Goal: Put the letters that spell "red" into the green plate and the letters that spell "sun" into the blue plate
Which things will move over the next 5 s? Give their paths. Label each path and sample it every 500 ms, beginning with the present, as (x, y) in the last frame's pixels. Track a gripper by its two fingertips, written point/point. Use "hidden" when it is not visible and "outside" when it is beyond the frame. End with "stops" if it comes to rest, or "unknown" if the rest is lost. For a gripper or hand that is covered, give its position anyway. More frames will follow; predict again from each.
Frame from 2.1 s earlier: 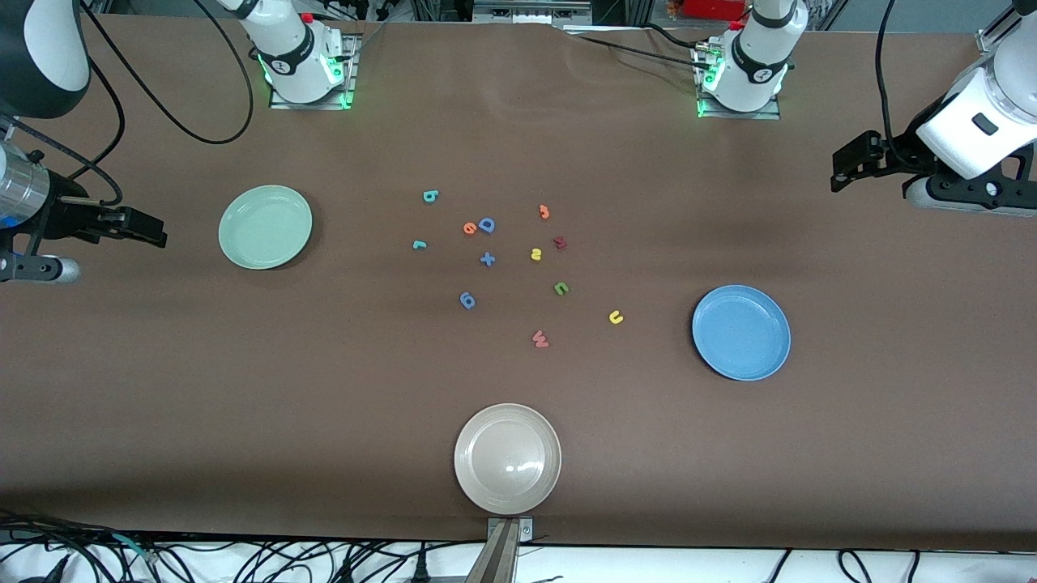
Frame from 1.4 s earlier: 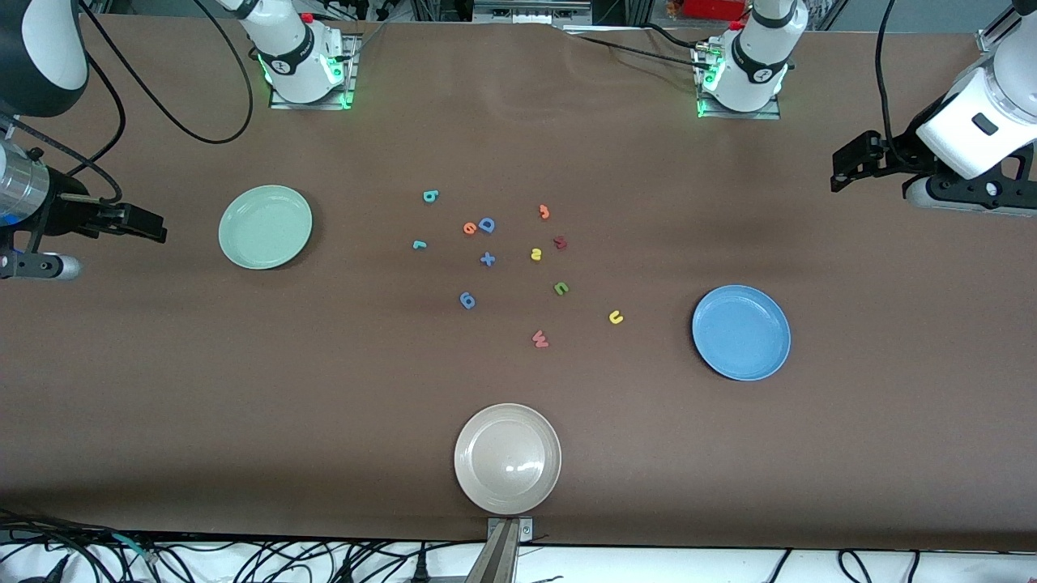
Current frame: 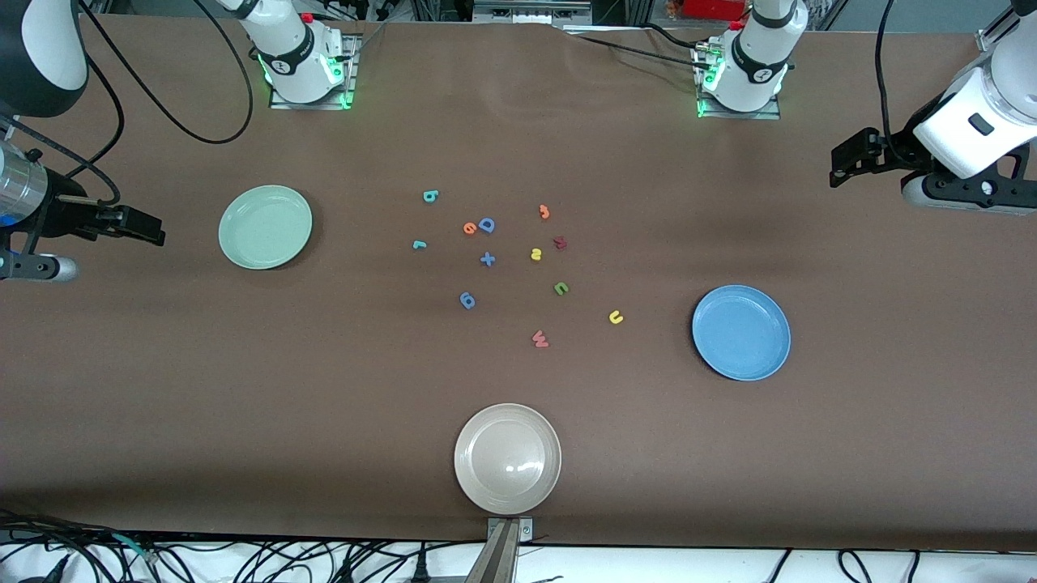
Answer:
robot's right gripper: (100, 236)/(160, 240) (100, 235)/(160, 240) (100, 235)/(160, 240) (99, 235)/(160, 240) (99, 235)/(160, 240) (99, 236)/(160, 240) (99, 236)/(160, 240) (97, 235)/(158, 240) (97, 236)/(159, 240) (111, 237)/(173, 240) (188, 232)/(247, 240)

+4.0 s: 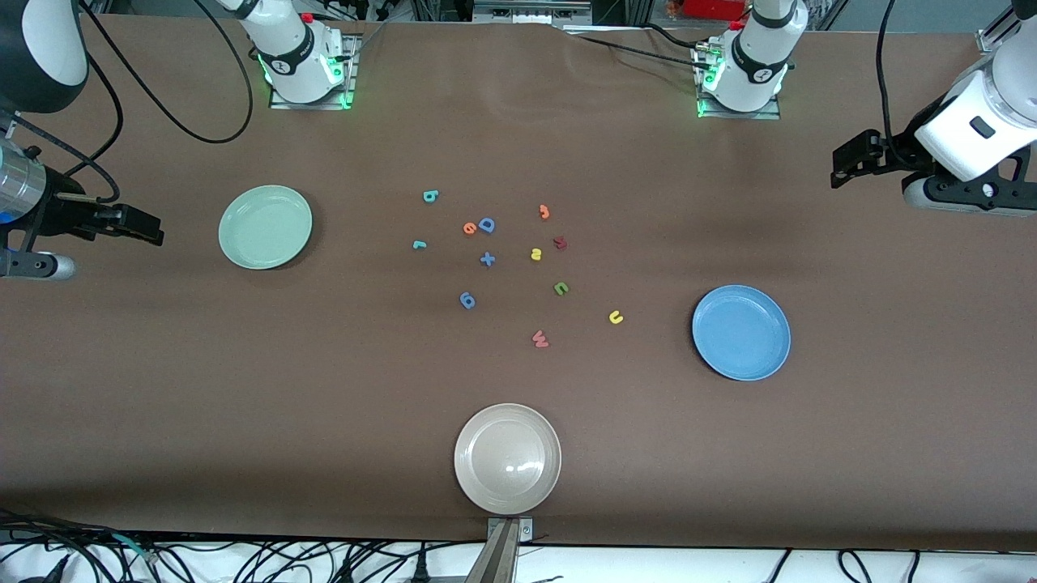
robot's left gripper: (835, 181)/(900, 187) (840, 184)/(905, 190) (840, 184)/(905, 190) (836, 184)/(901, 190) (836, 184)/(901, 190) (836, 184)/(901, 190) (822, 184)/(886, 192) (772, 232)/(827, 242) (682, 271)/(731, 286) (616, 300)/(659, 317) (595, 297)/(632, 315)
robot's right gripper: (97, 236)/(159, 240) (115, 237)/(176, 240) (195, 231)/(254, 239) (309, 208)/(364, 223) (354, 208)/(401, 222) (377, 191)/(417, 206) (402, 189)/(438, 205) (403, 193)/(437, 208) (410, 191)/(440, 207) (421, 186)/(447, 200) (421, 187)/(444, 199)

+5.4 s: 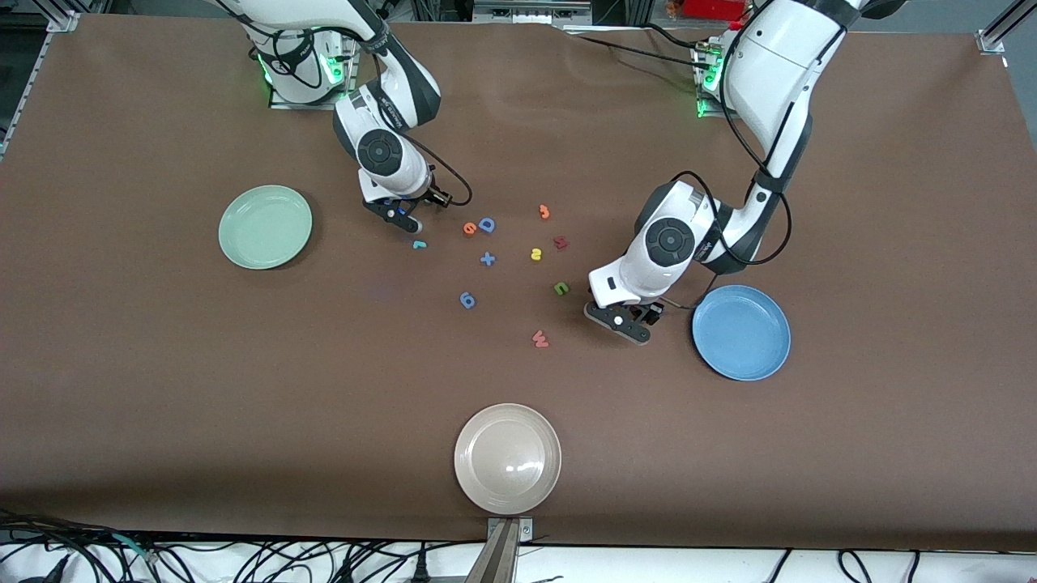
robot's left gripper: (600, 300)/(633, 318) (604, 302)/(628, 317) (606, 305)/(623, 316) (606, 306)/(623, 318) (608, 310)/(617, 317) (633, 324)/(644, 330) (724, 322)/(735, 328) (719, 310)/(732, 318) (680, 294)/(717, 320) (581, 247)/(619, 270) (529, 224)/(569, 232)
robot's right gripper: (420, 189)/(440, 201) (421, 189)/(439, 200) (421, 189)/(439, 199) (421, 190)/(439, 200) (426, 193)/(437, 199) (395, 186)/(406, 192) (292, 182)/(306, 187) (257, 211)/(270, 214) (262, 209)/(274, 211) (259, 203)/(279, 207) (233, 207)/(276, 214)

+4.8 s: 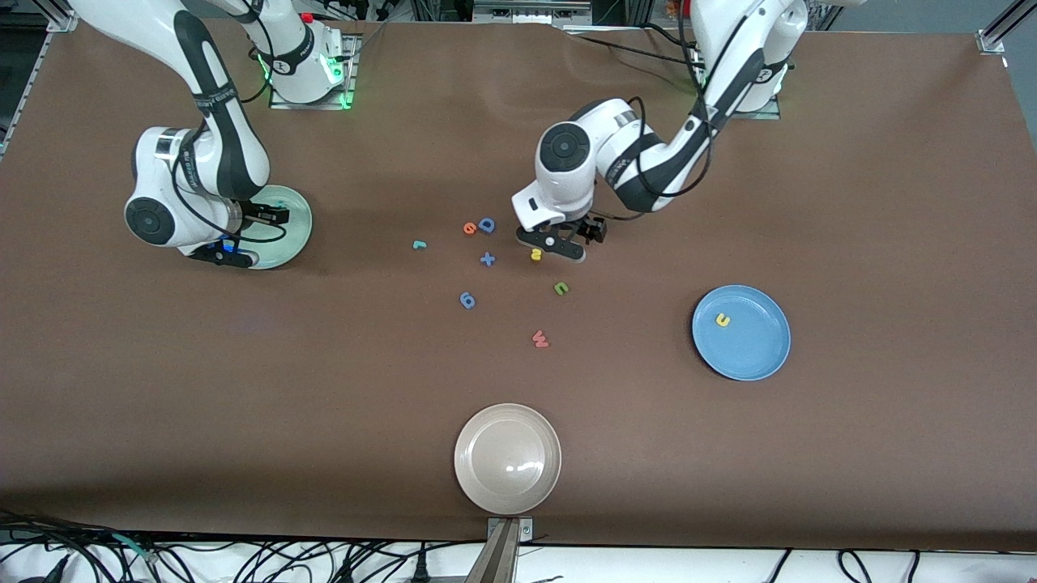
yellow letter s: (536, 254) hidden hidden hidden hidden hidden hidden hidden hidden hidden (728, 303)
robot's left gripper: (546, 225)/(586, 238) (522, 234)/(562, 242) (524, 246)/(562, 254) (524, 246)/(557, 253) (532, 249)/(545, 252) (538, 255)/(547, 256) (592, 270)/(602, 272) (691, 298)/(701, 301) (726, 300)/(736, 303) (710, 297)/(738, 308) (649, 277)/(693, 297)
robot's right gripper: (247, 206)/(282, 212) (226, 218)/(272, 224) (264, 229)/(314, 234) (333, 239)/(380, 249) (382, 251)/(424, 262) (388, 253)/(429, 265) (386, 248)/(426, 260) (390, 244)/(429, 255) (396, 236)/(432, 249) (402, 239)/(432, 250) (406, 242)/(430, 251)

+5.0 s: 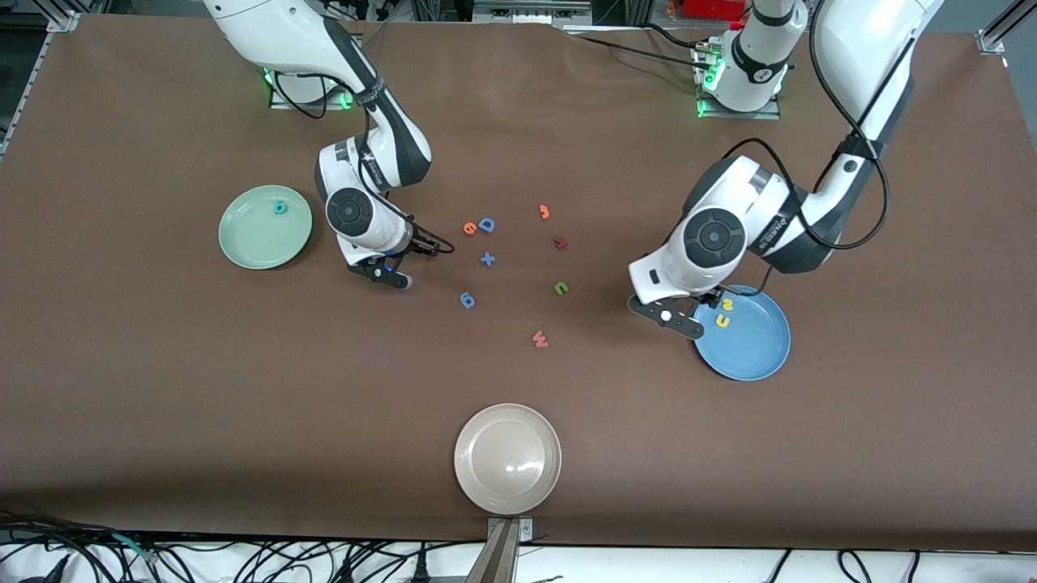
robot's left gripper: (652, 278)/(695, 298) (578, 267)/(623, 277) (556, 290)/(599, 282) (529, 294)/(568, 280) (538, 297)/(576, 283) (540, 293)/(576, 277) (547, 289)/(562, 282) (551, 285)/(561, 280) (595, 290)/(607, 287) (671, 301)/(684, 301) (682, 296)/(695, 297)
robot's right gripper: (405, 242)/(430, 251) (412, 245)/(425, 249) (413, 245)/(424, 249) (377, 239)/(388, 242) (292, 243)/(299, 244) (234, 252)/(241, 252) (227, 253)/(237, 254) (232, 243)/(269, 248) (242, 232)/(285, 240) (326, 217)/(368, 232) (413, 223)/(452, 240)

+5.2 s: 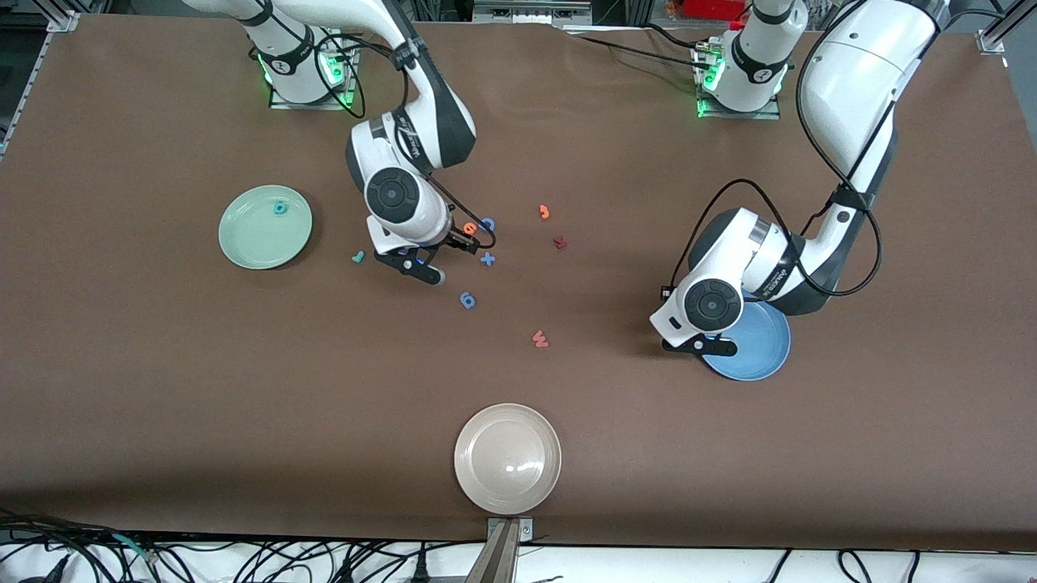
robot's left gripper: (690, 292)/(703, 293) (692, 286)/(719, 288) (682, 291)/(728, 294) (658, 292)/(705, 298) (654, 289)/(702, 295) (685, 277)/(734, 279) (660, 281)/(705, 274) (655, 290)/(694, 276) (669, 286)/(701, 274) (673, 284)/(699, 274) (677, 283)/(696, 276)
robot's right gripper: (429, 229)/(466, 246) (442, 224)/(477, 241) (443, 218)/(477, 235) (447, 218)/(480, 235) (452, 221)/(476, 233) (453, 221)/(477, 233) (457, 219)/(480, 232) (466, 224)/(476, 230) (465, 223)/(475, 229) (415, 210)/(427, 216) (299, 212)/(313, 217)

